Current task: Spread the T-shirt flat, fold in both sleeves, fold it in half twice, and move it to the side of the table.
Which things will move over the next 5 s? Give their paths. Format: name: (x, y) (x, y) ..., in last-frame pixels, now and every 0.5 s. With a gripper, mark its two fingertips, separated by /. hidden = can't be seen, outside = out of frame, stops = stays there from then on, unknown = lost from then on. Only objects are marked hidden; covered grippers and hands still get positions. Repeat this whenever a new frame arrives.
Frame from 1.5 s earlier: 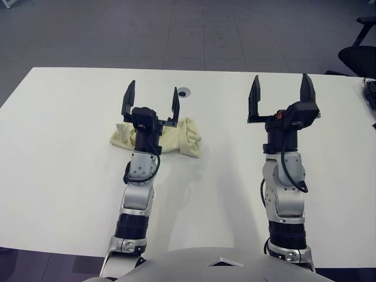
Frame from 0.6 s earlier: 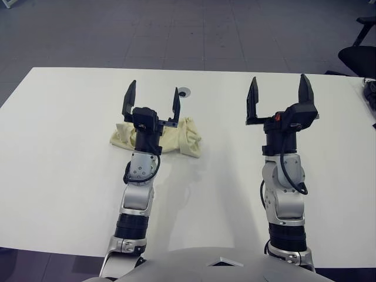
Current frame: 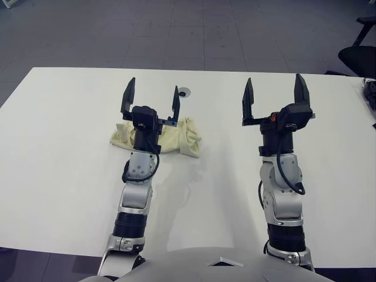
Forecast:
pale yellow T-shirt: (157, 137) (157, 137) (157, 137) (157, 137) (160, 136) (200, 173) (201, 181) (202, 188) (202, 192) stops
left gripper: (134, 77)/(177, 85) (136, 78)/(177, 86) (137, 79)/(178, 87) (121, 71)/(149, 97) (126, 98)/(135, 129) (167, 121)/(176, 149) (165, 137)/(170, 170) (162, 153)/(163, 190) (165, 174)/(161, 210) (173, 182)/(167, 218) (172, 182)/(166, 217)
right gripper: (250, 78)/(298, 73) (250, 78)/(298, 73) (250, 78)/(298, 73) (256, 75)/(305, 73) (259, 73)/(309, 72) (262, 70)/(313, 70) (258, 69)/(309, 67) (255, 67)/(305, 65) (248, 67)/(297, 63) (242, 69)/(290, 63) (242, 69)/(291, 62)

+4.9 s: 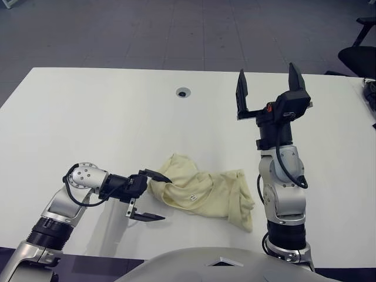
pale yellow T-shirt: (202, 192) (203, 192) (203, 192) (202, 193) (201, 195) (200, 196) (200, 196) (201, 194) (203, 189) (206, 185) (208, 189)
left gripper: (173, 182)/(166, 219) (169, 184)/(165, 209) (165, 185)/(165, 199) (170, 199)/(173, 206) (183, 221)/(184, 226) (186, 224)/(184, 229) (189, 223)/(186, 228) (190, 219)/(188, 225) (190, 211)/(190, 217) (190, 203)/(192, 209) (188, 210)/(188, 215)
right gripper: (242, 69)/(291, 62) (242, 70)/(290, 63) (242, 71)/(290, 64) (230, 87)/(272, 73) (220, 139)/(241, 110) (232, 190)/(228, 155) (229, 201)/(217, 170) (222, 192)/(214, 172) (224, 182)/(220, 170) (226, 172)/(225, 169) (239, 199)/(238, 194)

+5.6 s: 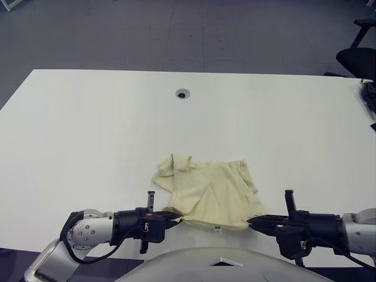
pale yellow T-shirt: (210, 193) (208, 184) (203, 137) (211, 92) (213, 111) (211, 143) (208, 176) (208, 176) (208, 176) (209, 176) (216, 176)
left gripper: (182, 216)/(182, 220) (182, 207)/(182, 211) (181, 149)/(182, 152) (179, 78)/(182, 81) (173, 112)/(173, 117) (173, 171)/(172, 179) (173, 229)/(171, 241) (175, 186)/(177, 220) (179, 129)/(200, 157) (179, 140)/(197, 167) (182, 150)/(196, 177)
right gripper: (248, 226)/(247, 221) (242, 219)/(240, 215) (231, 152)/(231, 149) (244, 81)/(245, 78) (259, 110)/(258, 106) (260, 171)/(258, 166) (261, 233)/(257, 226) (261, 213)/(256, 184) (247, 160)/(257, 132) (251, 160)/(258, 132) (282, 166)/(282, 136)

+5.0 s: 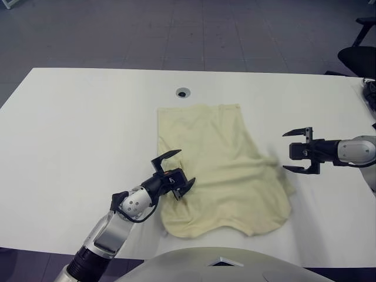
pale yellow T-shirt: (216, 176) (216, 176) (214, 175) (214, 175) (215, 175) (215, 174) (214, 170) (216, 165) (221, 160) (223, 157) (222, 157)
left gripper: (182, 150)/(196, 177) (181, 149)/(194, 176) (178, 147)/(192, 175) (178, 147)/(192, 174) (177, 147)/(192, 173) (160, 128)/(182, 154) (157, 138)/(174, 165) (154, 141)/(168, 169) (147, 124)/(166, 152) (157, 122)/(175, 151) (169, 141)/(178, 170)
right gripper: (282, 166)/(282, 136) (276, 145)/(281, 113) (280, 184)/(279, 153) (280, 179)/(277, 147) (279, 175)/(275, 142) (230, 151)/(240, 123) (219, 143)/(233, 116) (221, 138)/(236, 113) (229, 134)/(244, 109) (232, 133)/(248, 108) (233, 132)/(249, 108)

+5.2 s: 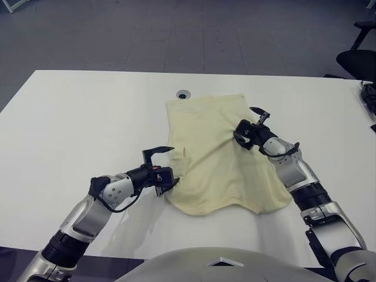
pale yellow T-shirt: (222, 156) (225, 155) (223, 158) (222, 160) (222, 159) (223, 154) (223, 154) (223, 155) (222, 158) (224, 164) (224, 164)
left gripper: (175, 148)/(179, 178) (161, 153)/(168, 183) (147, 143)/(158, 174) (155, 145)/(169, 177) (183, 162)/(196, 193) (176, 163)/(188, 195) (177, 156)/(191, 189) (162, 135)/(184, 163) (139, 112)/(168, 133) (135, 115)/(164, 136) (136, 132)/(149, 159)
right gripper: (234, 132)/(249, 107) (241, 130)/(257, 106) (233, 137)/(250, 113) (232, 135)/(250, 112) (241, 125)/(261, 103) (246, 118)/(264, 94) (255, 131)/(271, 103) (261, 162)/(265, 131) (262, 190)/(253, 159) (260, 185)/(255, 152) (255, 124)/(278, 105)

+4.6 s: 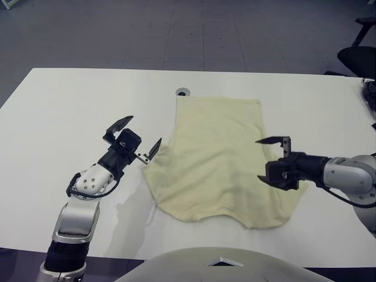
left gripper: (133, 116)/(162, 137) (137, 136)/(145, 164) (144, 144)/(145, 173) (148, 146)/(147, 172) (148, 155)/(146, 171) (147, 166)/(146, 171) (150, 166)/(149, 169) (155, 164)/(153, 167) (162, 163)/(160, 166) (179, 166)/(177, 169) (195, 169)/(193, 172)
right gripper: (257, 176)/(255, 142) (254, 111)/(284, 96) (257, 96)/(292, 86) (258, 95)/(295, 85) (258, 96)/(295, 86) (258, 96)/(295, 86) (258, 97)/(294, 87) (256, 98)/(293, 87) (255, 99)/(291, 87) (253, 101)/(288, 89) (250, 104)/(286, 91)

